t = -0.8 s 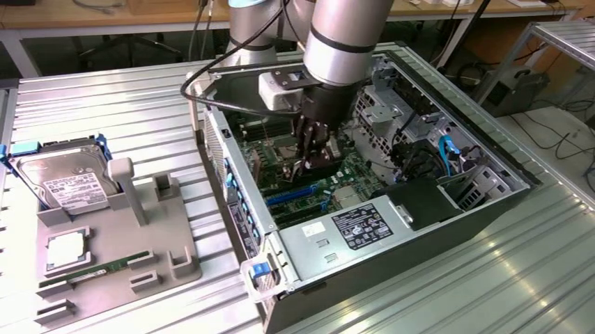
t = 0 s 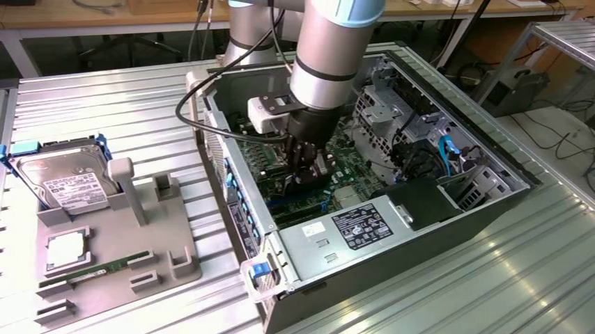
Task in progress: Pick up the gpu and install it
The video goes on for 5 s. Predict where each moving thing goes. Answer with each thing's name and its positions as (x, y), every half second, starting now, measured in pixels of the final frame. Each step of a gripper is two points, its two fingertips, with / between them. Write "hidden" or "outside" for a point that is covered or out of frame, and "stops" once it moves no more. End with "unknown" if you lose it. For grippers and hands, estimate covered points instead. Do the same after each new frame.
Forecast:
gripper: (291, 179)/(295, 186) (290, 179)/(295, 187) (289, 178)/(295, 188) (289, 175)/(297, 189) (290, 170)/(298, 183) (291, 162)/(300, 176) (293, 163)/(297, 170) (294, 170)/(294, 170) stops

